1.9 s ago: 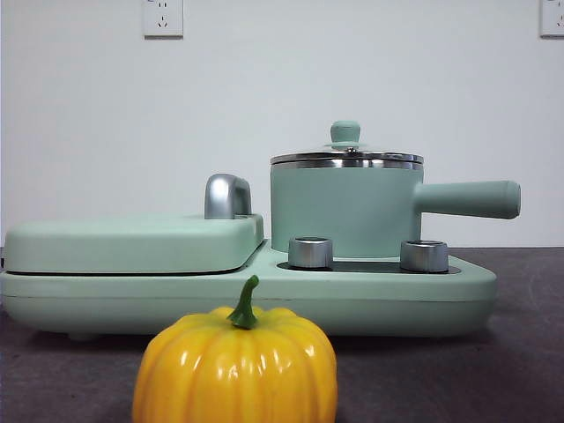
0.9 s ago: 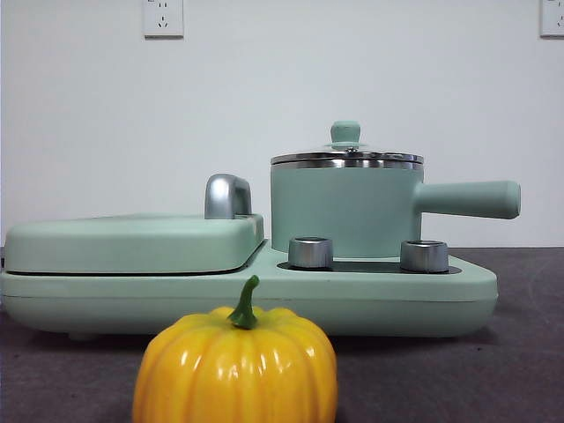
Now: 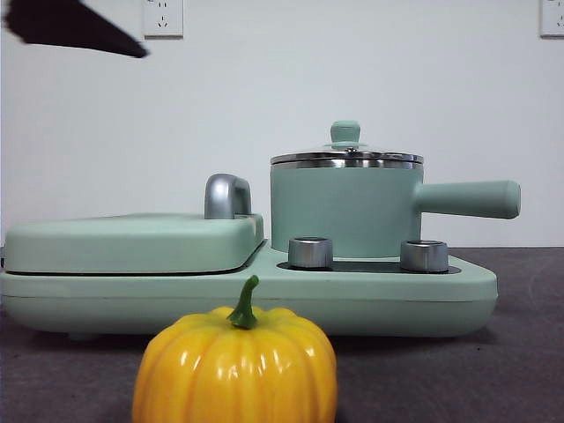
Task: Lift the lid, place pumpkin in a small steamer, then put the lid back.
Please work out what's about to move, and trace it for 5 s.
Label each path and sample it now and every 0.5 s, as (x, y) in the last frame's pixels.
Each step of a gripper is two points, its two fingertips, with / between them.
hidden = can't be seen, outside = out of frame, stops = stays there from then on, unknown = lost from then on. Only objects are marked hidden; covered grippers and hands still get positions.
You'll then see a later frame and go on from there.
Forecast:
glass lid with green knob: (346, 150) (346, 150) (346, 150) (346, 150) (346, 150) (316, 104) (205, 72) (139, 71) (128, 71) stops
left gripper: (146, 54)/(197, 0) (245, 91)/(303, 35) (309, 128)/(366, 100) (327, 146)/(372, 138) (337, 144)/(367, 141) (309, 91)/(334, 87) (198, 57)/(224, 55) (133, 55)/(160, 54) (119, 55)/(148, 54) (115, 55)/(144, 53) (115, 55)/(144, 53)
right gripper: outside outside outside outside outside (471, 0)/(523, 17) (295, 38)/(379, 98) (160, 167)/(287, 205) (138, 306)/(279, 300) (140, 419)/(283, 376) (153, 407)/(283, 369)

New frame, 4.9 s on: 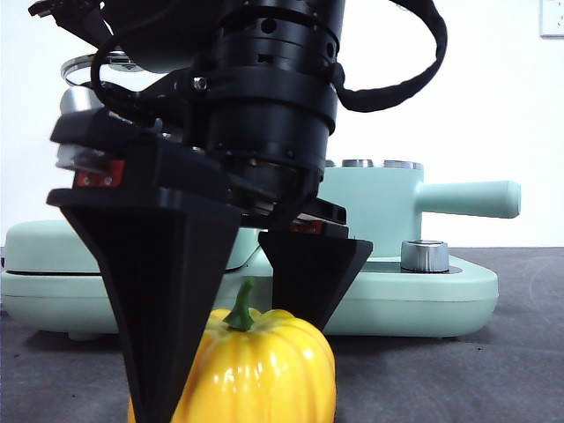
glass lid with green knob: (126, 71) (126, 71) (126, 71) (126, 71) (126, 71) (127, 76) (128, 85) (129, 87) (138, 87) (184, 80) (272, 62)
yellow toy pumpkin: (233, 376) (242, 257) (271, 93) (331, 126) (358, 172) hidden hidden hidden hidden hidden hidden
left gripper: (115, 55)/(144, 53) (115, 55)/(144, 53) (115, 55)/(144, 53) (115, 55)/(144, 53) (115, 55)/(144, 53) (115, 59)/(145, 57) (117, 69)/(147, 67) (118, 70)/(148, 68) (126, 68)/(155, 66) (170, 59)/(198, 56) (256, 38)/(285, 31)
right gripper: (153, 421)/(280, 381) (164, 270)/(289, 261) (217, 86)/(309, 111) (291, 124)/(358, 136) (320, 185)/(383, 189) (318, 202)/(384, 206) (309, 210)/(383, 214) (304, 173)/(374, 183) (344, 74)/(415, 84) (469, 9)/(553, 17) outside

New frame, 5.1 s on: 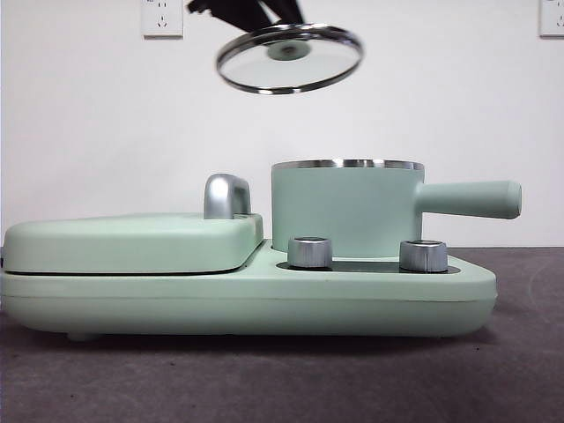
glass lid with green knob: (290, 58) (340, 111) (349, 140) (350, 145) (349, 147) stops
left gripper: (273, 34)/(303, 26) (332, 95)/(360, 89) (342, 127)/(369, 123) (343, 136)/(369, 132) (342, 141)/(368, 137) (343, 143)/(368, 139) (333, 133)/(368, 124) (317, 116)/(368, 97) outside outside outside

